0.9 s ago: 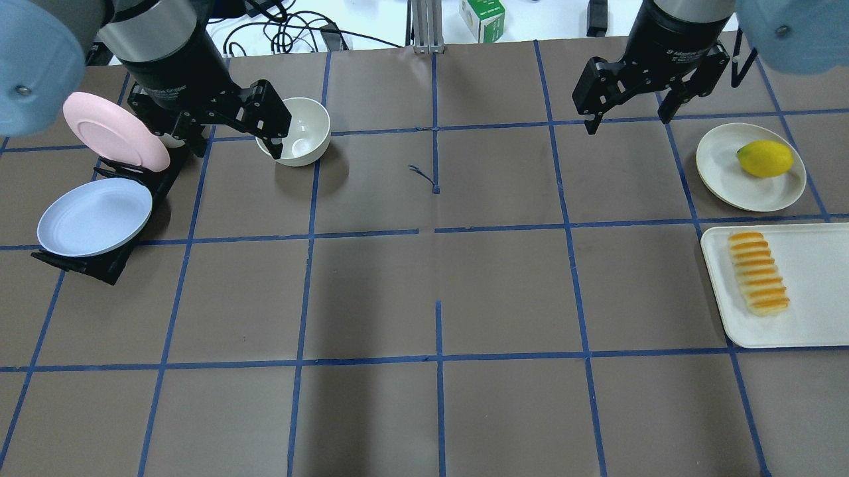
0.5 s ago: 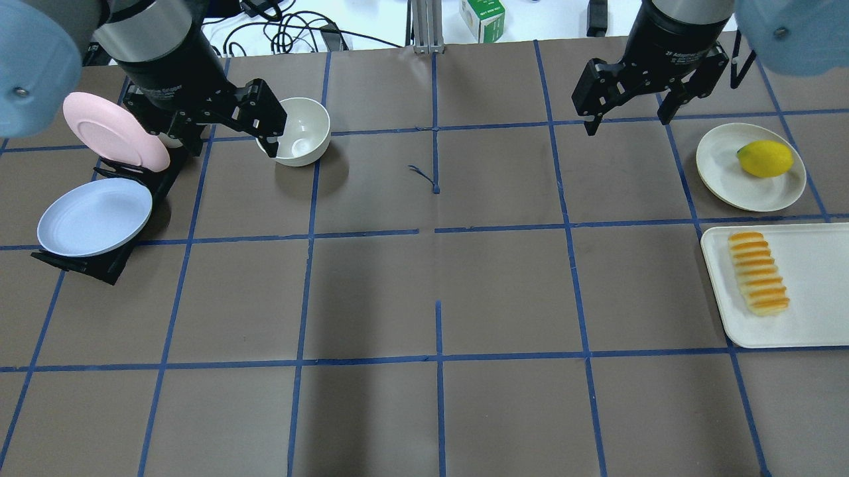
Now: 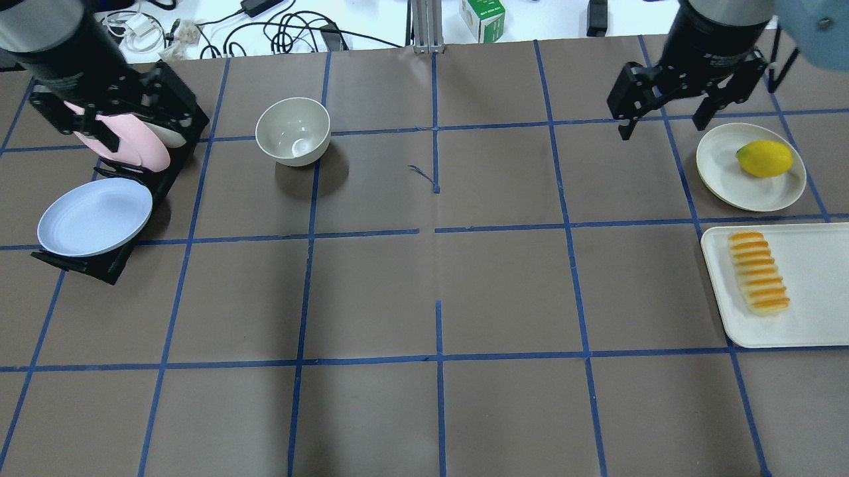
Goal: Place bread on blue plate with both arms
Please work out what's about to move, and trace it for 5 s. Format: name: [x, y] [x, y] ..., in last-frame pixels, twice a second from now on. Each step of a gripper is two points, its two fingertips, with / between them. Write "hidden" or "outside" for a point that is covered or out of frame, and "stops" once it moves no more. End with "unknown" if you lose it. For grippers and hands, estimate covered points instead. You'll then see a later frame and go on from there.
blue plate: [94, 217] [94, 217] [94, 217] [94, 217] [94, 217] [98, 216] [113, 211] [162, 202] [300, 185] [393, 198] [426, 214]
ridged golden bread: [759, 272] [759, 272] [759, 272] [759, 272] [759, 272] [760, 269] [776, 250] [782, 225] [763, 183] [690, 170] [608, 182]
robot's left gripper: [105, 149]/[173, 137] [12, 183]/[74, 159] outside/[49, 196] [7, 238]/[53, 213] [35, 244]/[52, 234] [44, 239]/[44, 239] [29, 233]/[29, 233] [95, 215]/[95, 215] [245, 190]/[245, 190] [351, 211]/[351, 211] [383, 234]/[383, 234]
robot's right gripper: [635, 139]/[703, 131] [729, 190]/[789, 184] [740, 246]/[792, 241] [726, 270]/[775, 267] [726, 275]/[774, 272] [740, 275]/[757, 274] [758, 259]/[767, 258] [785, 228]/[794, 227] [774, 188]/[782, 187] [677, 172]/[684, 171] [591, 186]/[599, 186]

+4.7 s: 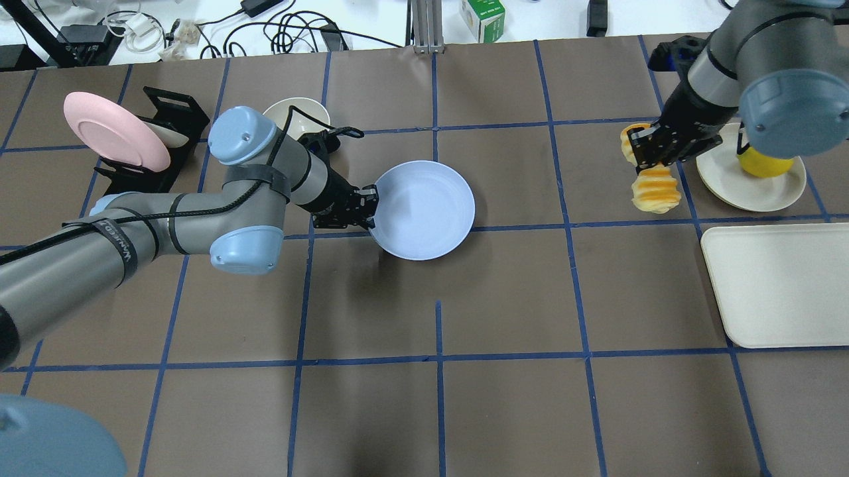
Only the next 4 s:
blue plate: [422, 209] [428, 216] [434, 223] stops
ridged golden bread: [650, 170] [579, 191] [509, 211] [462, 222] [447, 231] stops
robot's left gripper: [371, 223]/[371, 223] [370, 238]/[385, 232] [324, 218]/[372, 208] [277, 198]/[340, 189] [244, 201]/[317, 191] [237, 202]/[310, 193] [238, 191]/[309, 187] [200, 156]/[272, 157] [193, 149]/[266, 147]
robot's right gripper: [640, 175]/[647, 175] [566, 195]/[573, 195] [500, 205]/[508, 206] [454, 219]/[460, 220] [435, 234]/[450, 236] [418, 218]/[463, 225] [447, 180]/[496, 185] [553, 129]/[611, 130] [585, 112]/[654, 109]

